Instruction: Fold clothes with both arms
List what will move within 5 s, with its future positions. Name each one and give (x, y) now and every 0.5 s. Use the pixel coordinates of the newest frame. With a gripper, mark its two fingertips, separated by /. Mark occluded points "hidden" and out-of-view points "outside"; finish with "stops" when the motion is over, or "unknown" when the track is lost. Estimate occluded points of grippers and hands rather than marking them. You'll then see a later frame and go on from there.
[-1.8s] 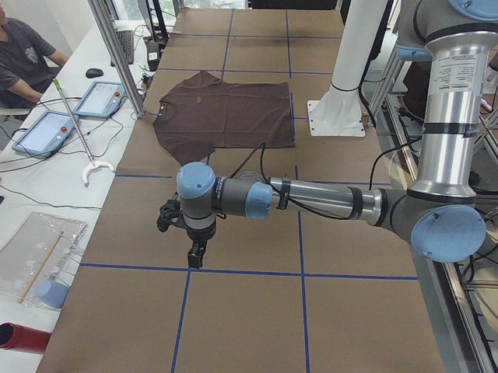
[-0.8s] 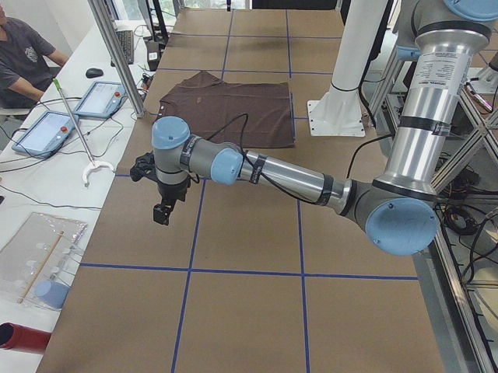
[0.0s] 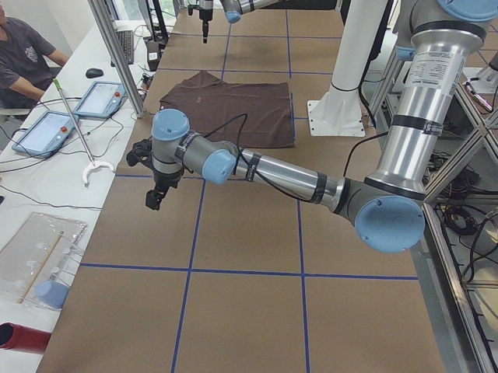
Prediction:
robot's left gripper: (156, 208)/(173, 188) (154, 205)/(171, 185) (153, 205)/(170, 185) (152, 203)/(169, 184) (152, 203)/(169, 183) (150, 202)/(167, 182) (148, 200)/(165, 180) (148, 199)/(164, 179) (147, 196)/(163, 177) stops
robot's right gripper: (206, 44)/(206, 38) (200, 61)/(200, 53) (200, 71)/(201, 63) (202, 75)/(203, 67) (202, 75)/(203, 69) (203, 73)/(203, 73) (202, 73)/(202, 73) (202, 75)/(203, 68) (203, 75)/(204, 67) (203, 75)/(204, 70) (202, 72)/(202, 72)

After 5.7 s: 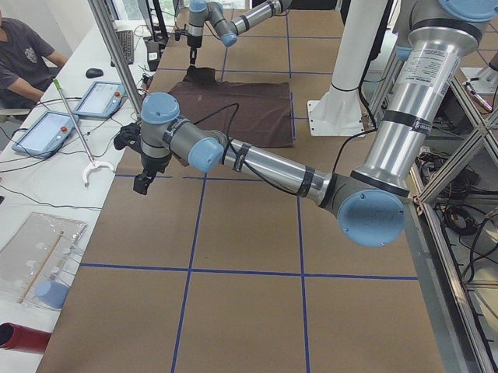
robot's left gripper: (144, 193)/(160, 173) (143, 194)/(160, 175) (153, 179)/(166, 160) (173, 155)/(179, 138) (180, 162)/(183, 145) (181, 166)/(184, 151) (185, 169)/(188, 155) (185, 169)/(187, 157) (185, 165)/(186, 157) (184, 156)/(184, 156) (181, 131)/(181, 130)
robot's right gripper: (193, 72)/(193, 71) (196, 90)/(196, 89) (195, 90)/(196, 84) (201, 69)/(204, 63) (205, 58)/(208, 53) stops

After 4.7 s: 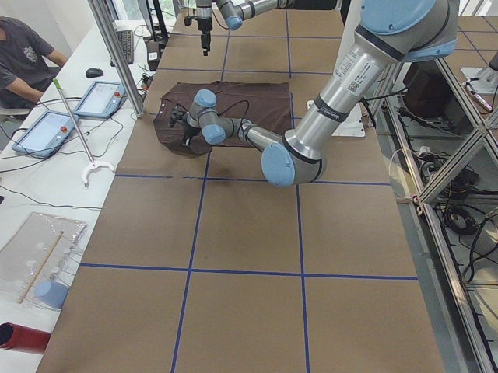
robot's left gripper: (183, 147)/(183, 146) (182, 122)/(182, 122) (198, 120)/(198, 120) (202, 120)/(202, 119) (203, 119)/(202, 107) (218, 124)/(219, 109) (231, 128)/(232, 112) stops
robot's right gripper: (206, 58)/(209, 53) (206, 57)/(208, 53) (206, 57)/(208, 53) (205, 57)/(208, 53) (208, 58)/(210, 53) (232, 66)/(233, 59) (261, 74)/(262, 67) (279, 88)/(280, 80) (283, 89)/(284, 81) (285, 89)/(286, 81) (286, 84)/(286, 83)

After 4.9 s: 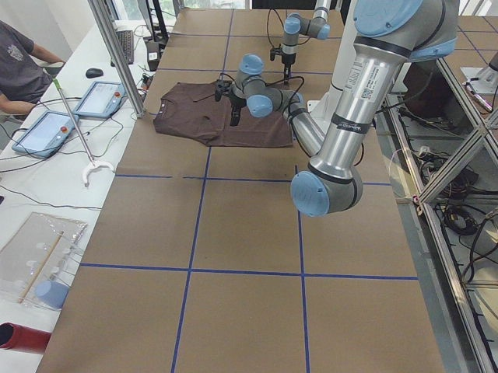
robot's left gripper: (231, 125)/(233, 109) (231, 126)/(233, 109) (231, 126)/(233, 110) (231, 127)/(233, 110) (231, 126)/(233, 110) (231, 126)/(233, 110) (231, 127)/(233, 110) (258, 135)/(253, 119) (287, 144)/(279, 131) (291, 148)/(284, 137) (293, 149)/(287, 140)

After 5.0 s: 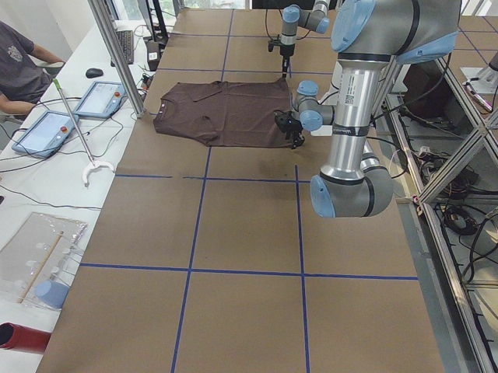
dark brown T-shirt: (226, 113) (226, 113) (226, 113) (232, 113) (238, 113) (245, 113) (236, 114) (227, 115) (219, 116) (215, 117) (213, 117)
robot's left gripper: (293, 149)/(287, 140) (295, 150)/(290, 141) (294, 147)/(292, 144) (293, 141)/(292, 141) (298, 132)/(298, 132) (315, 125)/(315, 125) (304, 121)/(304, 121) (272, 118)/(272, 118) (235, 123)/(235, 123) (202, 135)/(202, 135) (188, 146)/(188, 145)
robot's right gripper: (284, 79)/(284, 79) (284, 78)/(284, 78) (283, 78)/(283, 78) (284, 78)/(284, 78) (288, 71)/(288, 71) (297, 65)/(297, 65) (289, 63)/(289, 63) (259, 63)/(259, 63) (226, 64)/(226, 64) (208, 70)/(208, 70) (206, 73)/(206, 73)

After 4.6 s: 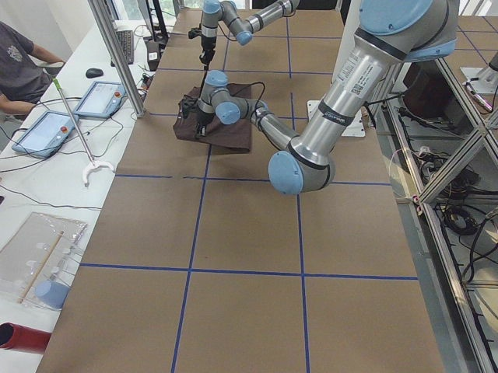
dark brown T-shirt: (215, 117) (213, 117) (212, 117) (212, 118) (212, 120) (212, 120) (212, 120) (212, 120) (219, 117) (234, 109) (245, 105)
robot's left gripper: (198, 139)/(198, 139) (187, 144)/(187, 144) (183, 135)/(183, 135) (182, 134)/(182, 134) (179, 136)/(178, 125) (181, 130)/(179, 116) (182, 125)/(180, 111) (182, 126)/(181, 111) (182, 126)/(181, 112) (183, 125)/(181, 110) (188, 121)/(185, 106)
robot's right gripper: (207, 71)/(207, 71) (205, 74)/(205, 74) (200, 75)/(200, 75) (198, 76)/(198, 76) (195, 77)/(201, 72) (217, 83)/(223, 77) (239, 88)/(244, 82) (244, 92)/(247, 87) (246, 90)/(246, 90) (267, 81)/(267, 81) (305, 76)/(305, 76)

